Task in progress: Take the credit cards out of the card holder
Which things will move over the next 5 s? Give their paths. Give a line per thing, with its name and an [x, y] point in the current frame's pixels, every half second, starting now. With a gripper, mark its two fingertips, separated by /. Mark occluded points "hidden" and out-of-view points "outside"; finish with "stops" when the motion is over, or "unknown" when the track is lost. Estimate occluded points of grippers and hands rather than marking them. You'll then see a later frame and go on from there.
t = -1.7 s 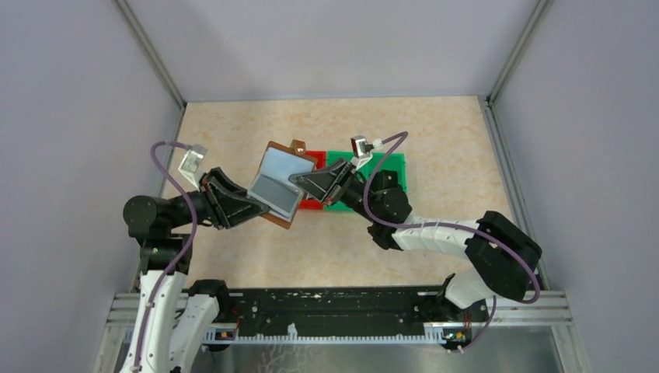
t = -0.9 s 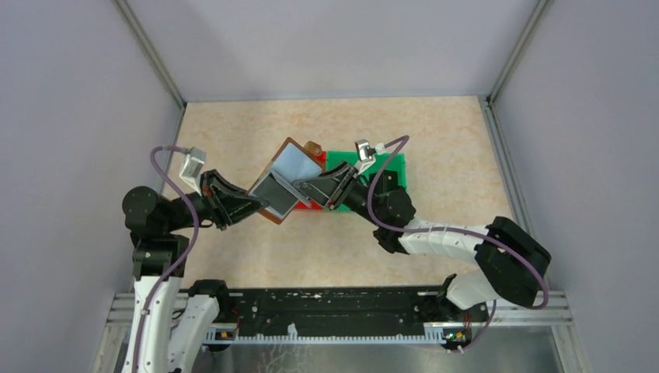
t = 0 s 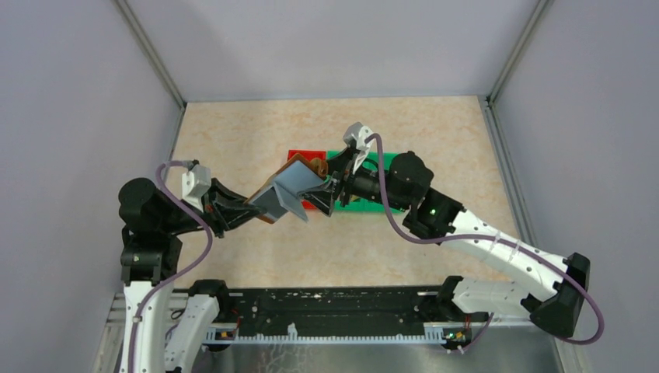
brown card holder with clear sleeves: [285, 188] [284, 192] [282, 196] [277, 196] stops
robot's left gripper: [266, 206]/[266, 207] [266, 211]/[266, 212] [264, 205]/[266, 213] [262, 198]/[267, 222] [264, 206]/[267, 229] [262, 203]/[266, 227] [260, 194]/[266, 223] [262, 200]/[267, 234] [262, 196]/[267, 231] [262, 197]/[268, 227] [262, 199]/[269, 234]
robot's right gripper: [298, 192]/[312, 167] [297, 196]/[313, 163] [296, 190]/[297, 190] [293, 194]/[294, 193] stops

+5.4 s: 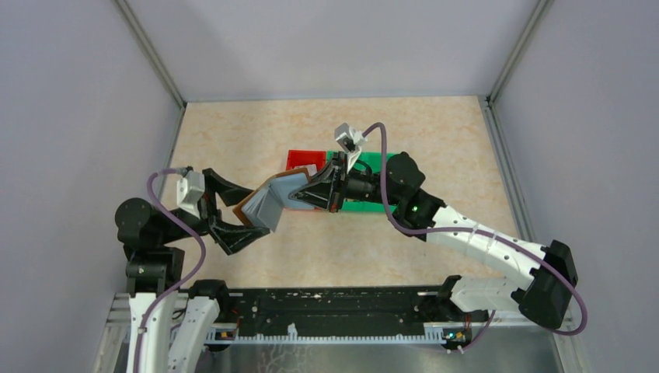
brown card holder with clear sleeves: [272, 197] [272, 197] [274, 195] [272, 193] [269, 201] [268, 211] [269, 226] [270, 236] [270, 234] [275, 230] [272, 227]
robot's left gripper: [262, 194]/[269, 226] [262, 196]/[269, 230] [257, 189]/[267, 222] [249, 178]/[263, 202] [249, 176]/[265, 206] [248, 178]/[265, 215] [258, 195]/[267, 233] [260, 200]/[267, 238] [264, 215]/[267, 236] [269, 226]/[269, 227] [269, 221]/[269, 223]
robot's right gripper: [289, 192]/[289, 191] [289, 192]/[289, 191] [288, 191]/[289, 191] [290, 193]/[290, 192] [285, 203]/[285, 202] [285, 210]/[285, 209] [282, 223]/[282, 223] [278, 231]/[278, 231] [277, 233]/[276, 232] [276, 227]/[277, 213] [288, 225]/[287, 198]

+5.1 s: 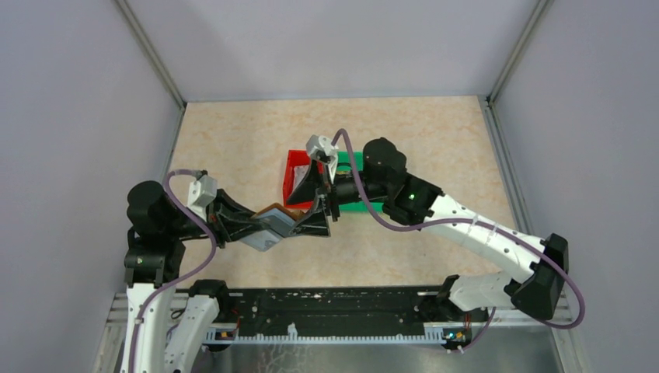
brown card holder with clear sleeves: [271, 226] [267, 221] [273, 209] [279, 203] [280, 204] [281, 205] stops
silver credit card: hidden [256, 229] [261, 218] [265, 209] stops
robot's left gripper: [269, 221]/[269, 223] [270, 220]/[270, 222] [264, 195]/[271, 223] [268, 197]/[269, 221] [267, 209]/[266, 218] [268, 203]/[268, 206] [270, 203]/[270, 206] [270, 211]/[270, 213] [271, 208]/[271, 219] [271, 210]/[269, 219] [270, 210]/[269, 213]
robot's right gripper: [287, 232]/[285, 204] [277, 226]/[277, 225] [292, 205]/[292, 204] [295, 207]/[295, 206] [292, 208]/[291, 207] [298, 210]/[294, 190] [316, 185]/[324, 163] [297, 211]/[298, 189] [291, 209]/[291, 209] stops

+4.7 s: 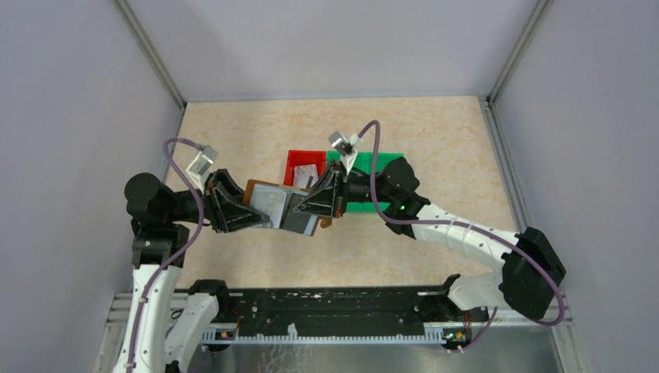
brown card holder with clear sleeves: [282, 208] [283, 209] [283, 198] [285, 190] [287, 191] [287, 194] [286, 193] [283, 193] [282, 194] stops
silver credit card: [268, 206] [269, 208] [271, 197] [272, 190] [274, 190] [275, 194] stops
robot's left gripper: [270, 209]/[269, 216] [270, 210]/[270, 212] [272, 198]/[272, 200] [273, 193]/[274, 194] [276, 192]/[276, 193] [276, 198]/[276, 199] stops
robot's right gripper: [291, 207]/[291, 207] [295, 214]/[293, 202] [318, 182]/[322, 164] [288, 206]/[295, 195] [291, 206]/[296, 197] [293, 212]/[294, 205] [292, 210]/[291, 205] [284, 209]/[283, 206] stops

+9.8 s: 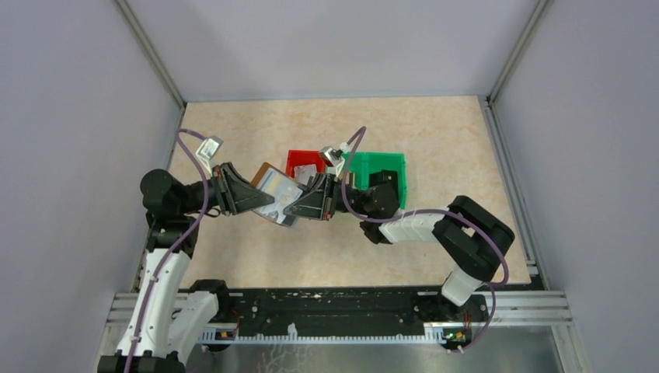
brown card holder with clear sleeves: [277, 195] [283, 197] [282, 195] [281, 196] [280, 198] [279, 199] [279, 196] [276, 180] [274, 172] [269, 187] [269, 216]
silver credit card: [280, 201] [298, 208] [324, 180] [318, 169] [310, 175] [306, 177] [306, 177] hidden hidden [307, 176] [307, 176]
robot's left gripper: [274, 197]/[274, 198] [274, 196]/[274, 197] [272, 193]/[272, 195] [269, 196]/[269, 198] [268, 197]/[268, 200] [268, 198]/[268, 201] [267, 197]/[267, 200] [265, 179]/[265, 181] [263, 172]/[263, 174] [255, 161]/[267, 181] [267, 184]/[269, 208]
robot's right gripper: [283, 209]/[283, 209] [302, 216]/[302, 216] [339, 189]/[339, 189] [314, 179]/[315, 179] [303, 184]/[303, 184] [303, 188]/[307, 188] [306, 169]/[323, 165] [316, 206]/[317, 192] [291, 198]/[290, 190] [290, 191]/[291, 191] [298, 226]/[298, 225]

